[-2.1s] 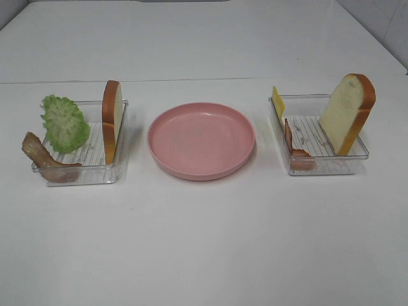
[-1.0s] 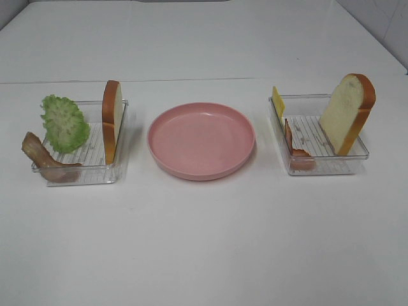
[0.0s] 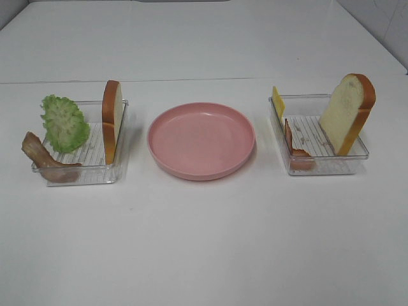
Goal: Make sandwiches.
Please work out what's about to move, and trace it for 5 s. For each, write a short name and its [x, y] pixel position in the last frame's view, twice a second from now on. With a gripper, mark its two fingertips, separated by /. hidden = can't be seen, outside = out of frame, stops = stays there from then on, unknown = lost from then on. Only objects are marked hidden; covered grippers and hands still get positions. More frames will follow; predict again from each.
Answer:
white bread slice: [112, 121] [112, 121] [112, 121] [112, 121] [112, 121] [112, 121] [111, 123] [108, 124] [114, 100] [164, 58] [205, 80]
left gripper: outside outside outside outside [39, 75]/[92, 69] [84, 93]/[133, 94] [88, 108]/[124, 111] [97, 105]/[115, 111] [100, 78]/[119, 84] [135, 38]/[161, 42] [177, 68]/[199, 68]

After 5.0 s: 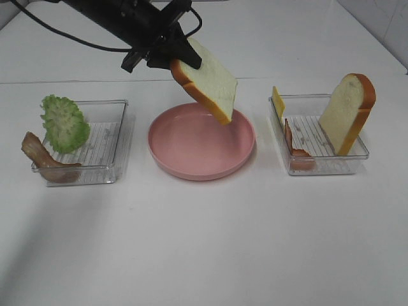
white bread slice: [205, 80] [212, 119] [210, 135] [205, 136] [202, 143] stops
green lettuce leaf: [64, 124] [64, 124] [64, 124] [64, 124] [64, 124] [64, 124] [64, 124] [64, 124] [64, 124] [66, 125] [72, 119]
left gripper: [177, 68]/[199, 68] [185, 107]/[207, 105] [180, 124]/[212, 116] [167, 119]/[204, 111] [127, 73]/[166, 78] [32, 5]/[74, 9] [27, 39]/[68, 41] [28, 81]/[68, 81] [31, 117]/[67, 116] [42, 117]/[60, 116] [58, 111]/[62, 110]

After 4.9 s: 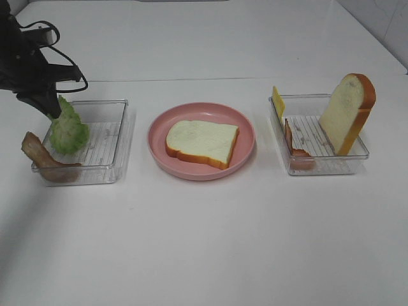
green lettuce leaf: [68, 126] [104, 94] [154, 101] [203, 107] [226, 114] [222, 121] [212, 127] [202, 133] [199, 135] stops
left gripper: [54, 117]/[57, 117] [94, 87]/[98, 84] [145, 95]/[150, 90] [197, 102]/[202, 97] [220, 110]/[225, 105] [209, 115]/[220, 108] [189, 117]/[211, 107] [168, 119]/[202, 106] [115, 91]/[154, 80] [50, 79]/[92, 78] [0, 93]/[43, 104]

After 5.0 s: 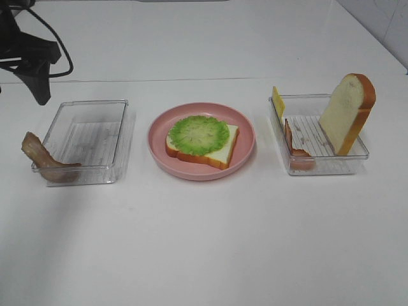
brown bacon strip: [48, 161] [48, 161] [48, 161] [49, 161] [52, 163] [71, 143] [147, 86] [207, 95] [223, 112] [202, 124] [198, 132]
left gripper: [0, 93]/[43, 104] [5, 122]/[51, 128] [10, 150]/[58, 152] [28, 154]/[54, 155] [43, 150]/[48, 150] [68, 129]/[73, 129] [140, 75]/[145, 70] [204, 84]/[208, 78] [213, 101]/[218, 96] [182, 116]/[197, 108] [145, 117]/[184, 107]

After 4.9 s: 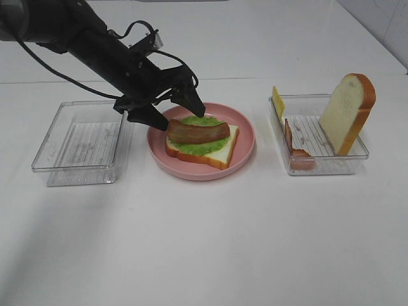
left gripper: [166, 129]/[202, 115] [89, 86]/[134, 82] [39, 67]/[91, 71] outside outside outside outside outside outside outside outside
right gripper: outside outside outside outside outside outside outside outside [357, 65]/[400, 77] [293, 96]/[337, 100] [269, 121]/[312, 123]

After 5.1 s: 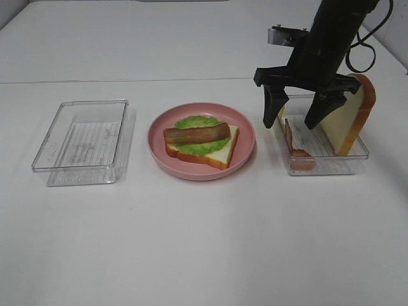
pinkish bacon strip: [296, 149] [296, 149] [296, 149] [288, 119] [279, 89] [243, 66] [194, 104] [189, 108] [184, 112] [193, 122] [201, 131]
right gripper: [268, 127]/[310, 128] [272, 132]/[302, 132] [283, 136]/[294, 135] [283, 104]/[291, 104] [283, 72]/[288, 73] [248, 39]/[253, 43] [196, 78]/[200, 82] [194, 89]/[199, 92] [193, 99]/[198, 102] [204, 93]/[222, 94] [214, 86]/[246, 86]

